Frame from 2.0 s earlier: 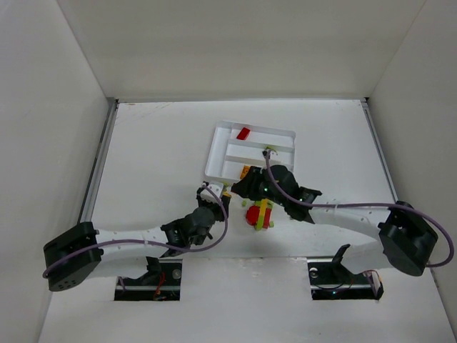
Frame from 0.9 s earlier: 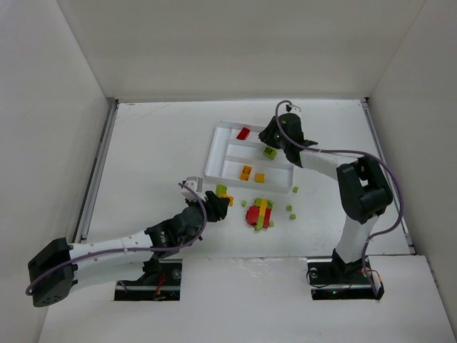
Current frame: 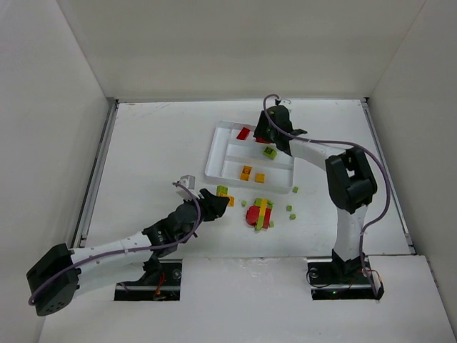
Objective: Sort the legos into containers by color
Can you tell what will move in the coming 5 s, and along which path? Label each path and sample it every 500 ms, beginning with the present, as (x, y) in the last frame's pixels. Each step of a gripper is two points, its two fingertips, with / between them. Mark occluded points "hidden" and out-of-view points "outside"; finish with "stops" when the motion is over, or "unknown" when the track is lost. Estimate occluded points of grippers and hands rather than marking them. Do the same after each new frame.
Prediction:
long green lego brick: (222, 191) (217, 189) (222, 206) (223, 212) (223, 209) (225, 194) (223, 180) (220, 172) (221, 176) (221, 178) (216, 176)
yellow-orange lego brick: (228, 201) (223, 197) (226, 207) hidden hidden (229, 189) (229, 176) (227, 168) (228, 171) (230, 173) (242, 167)
robot's left gripper: (219, 199)/(227, 197) (214, 193)/(221, 190) (221, 212)/(227, 208) (222, 215)/(228, 211) (215, 208)/(224, 202) (196, 187)/(205, 183) (209, 185)/(221, 187) (211, 179)/(227, 186) (217, 176)/(227, 181) (218, 179)/(227, 183) (210, 176)/(220, 179)
robot's right gripper: (256, 132)/(268, 135) (240, 187)/(248, 185) (223, 221)/(236, 207) (223, 218)/(230, 210) (223, 215)/(229, 209) (228, 191)/(234, 191) (227, 171)/(230, 175) (225, 167)/(226, 173) (227, 172)/(227, 178) (230, 174)/(230, 179) (242, 167)/(242, 172)

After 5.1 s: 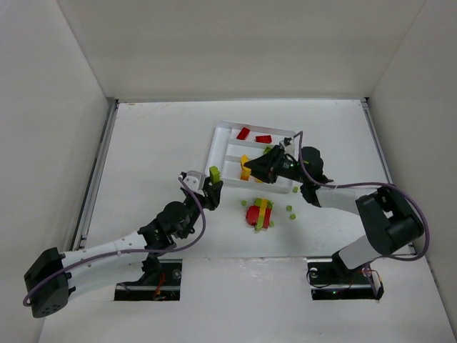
long green lego brick: (214, 175) (214, 177) (222, 171) (230, 165) (242, 151) hidden hidden (247, 149) stops
yellow-orange lego brick: (245, 165) (259, 163) (266, 170) (272, 176) stops
robot's left gripper: (212, 177)/(221, 180) (214, 183)/(222, 184) (219, 185)/(227, 185) (228, 173)/(236, 172) (248, 157)/(256, 155) (249, 156)/(255, 152) (247, 154)/(252, 148) (245, 154)/(252, 145) (239, 146)/(244, 141) (228, 190)/(235, 188) (225, 202)/(234, 202)
robot's right gripper: (244, 165)/(245, 170) (257, 166)/(263, 169) (268, 175)/(275, 177) (269, 173)/(280, 176) (281, 170)/(285, 171) (279, 168)/(282, 170) (278, 167)/(282, 169) (277, 166)/(283, 168) (263, 174)/(266, 175) (258, 204)/(271, 204) (258, 225)/(276, 224)

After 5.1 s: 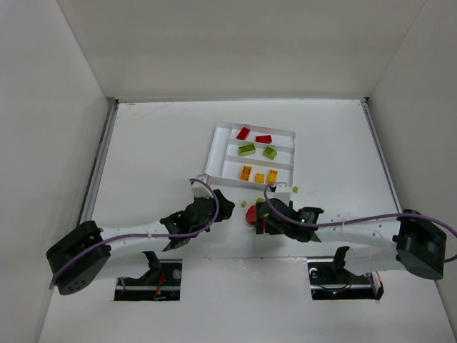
long red lego brick: (267, 218) hidden hidden hidden hidden hidden hidden hidden hidden (246, 209) (241, 206)
red, yellow and green lego cluster: (256, 212) (256, 212) (253, 210) (253, 208) hidden hidden hidden (250, 201) (242, 206) (237, 209) (230, 205)
robot's left gripper: (224, 204)/(233, 203) (221, 207)/(234, 206) (220, 210)/(235, 208) (219, 211)/(233, 208) (217, 211)/(231, 208) (218, 211)/(232, 208) (217, 213)/(231, 209) (224, 209)/(237, 205) (229, 210)/(242, 206) (236, 210)/(245, 207) (236, 204)/(241, 203)
robot's right gripper: (256, 225)/(275, 224) (253, 225)/(272, 222) (252, 219)/(268, 217) (255, 219)/(274, 215) (255, 218)/(270, 214) (252, 210)/(267, 208) (255, 211)/(266, 209) (253, 215)/(264, 213) (246, 222)/(257, 219) (239, 225)/(250, 222) (235, 226)/(251, 220)

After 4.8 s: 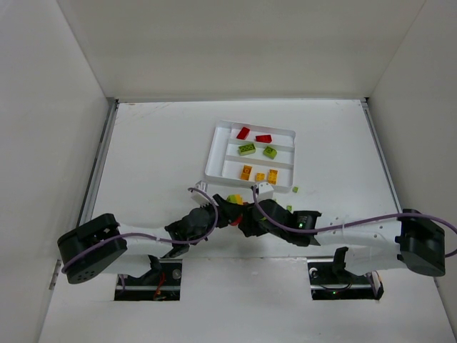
long red lego brick: (246, 209) (235, 202) (231, 199) (231, 199) (232, 197) (232, 197) (233, 197) (239, 190) (243, 186) (248, 184) (251, 183)
rounded green lego brick: hidden (233, 212) (228, 210) (228, 210) (228, 208) (228, 208) (229, 208) (236, 201) (240, 196) (244, 194) (247, 193)
red, yellow and green lego cluster: (236, 209) (223, 201) (218, 198) (218, 197) (218, 196) (218, 196) (218, 196) (220, 197) (222, 201) (226, 212) (225, 217)
robot's left gripper: (237, 208)/(244, 206) (224, 198)/(227, 196) (222, 197)/(225, 196) (222, 195)/(225, 193) (224, 194)/(225, 192) (224, 194)/(225, 192) (224, 193)/(225, 191) (227, 196)/(228, 194) (226, 196)/(228, 194) (227, 204)/(230, 202) (226, 217)/(233, 216)
robot's right gripper: (239, 225)/(249, 222) (234, 223)/(251, 217) (235, 195)/(246, 194) (229, 199)/(234, 198) (228, 200)/(230, 200) (231, 200)/(234, 200) (233, 198)/(233, 198) (238, 198)/(239, 198) (246, 186)/(246, 187) (248, 184)/(249, 185) (252, 185)/(254, 186)

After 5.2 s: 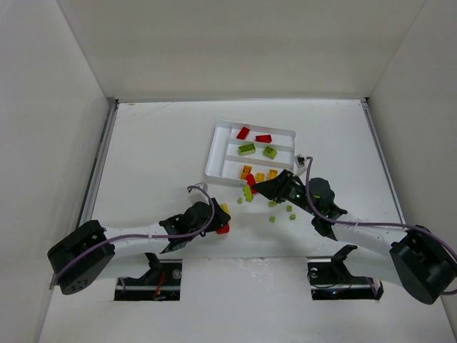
long red lego brick: (252, 184) (253, 184) (251, 185) (240, 185) (234, 183) (237, 177) (252, 165) (274, 133) (281, 142) (282, 139) (282, 138)
rounded green lego brick: (248, 194) (248, 194) (246, 194) (235, 194) (230, 191) (225, 189) (219, 191) (229, 196) (230, 197) (230, 197) (254, 183)
robot's left gripper: (222, 218)/(229, 216) (214, 213)/(232, 208) (209, 205)/(224, 200) (223, 196)/(231, 190) (225, 191)/(230, 187) (225, 187)/(228, 185) (216, 189)/(220, 187) (227, 196)/(232, 194) (227, 197)/(232, 196) (227, 197)/(232, 196) (251, 180)/(258, 180)
robot's right gripper: (252, 186)/(255, 186) (252, 186)/(255, 187) (250, 187)/(253, 188) (240, 184)/(242, 186) (233, 183)/(235, 186) (233, 181)/(233, 184) (253, 165)/(253, 168) (273, 132)/(277, 137) (281, 140)/(286, 145) (282, 134)/(288, 145) (295, 143)/(296, 143)

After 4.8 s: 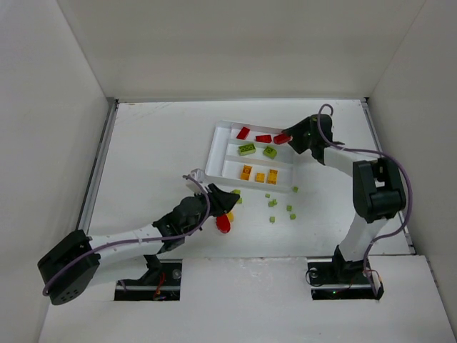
rounded green lego brick: (236, 195) (272, 170) hidden hidden hidden (283, 157) stops
red, yellow and green lego cluster: (224, 217) (224, 217) (224, 217) (224, 217) (224, 217) (224, 217) (224, 217) (224, 217) (224, 215) (223, 210) (222, 205)
robot's left gripper: (232, 195)/(238, 195) (266, 170)/(273, 170) (280, 156)/(288, 157) (282, 155)/(290, 156) (276, 154)/(287, 155) (224, 171)/(236, 171) (197, 202)/(209, 199) (184, 208)/(196, 203) (193, 211)/(206, 206) (207, 216)/(223, 213) (212, 208)/(226, 205)
robot's right gripper: (284, 132)/(289, 142) (300, 159)/(301, 160) (312, 169)/(314, 171) (311, 168)/(314, 172) (306, 171)/(309, 174) (273, 178)/(278, 180) (224, 206)/(241, 203) (214, 210)/(232, 204) (220, 208)/(231, 205) (221, 200)/(231, 198) (213, 196)/(222, 196)

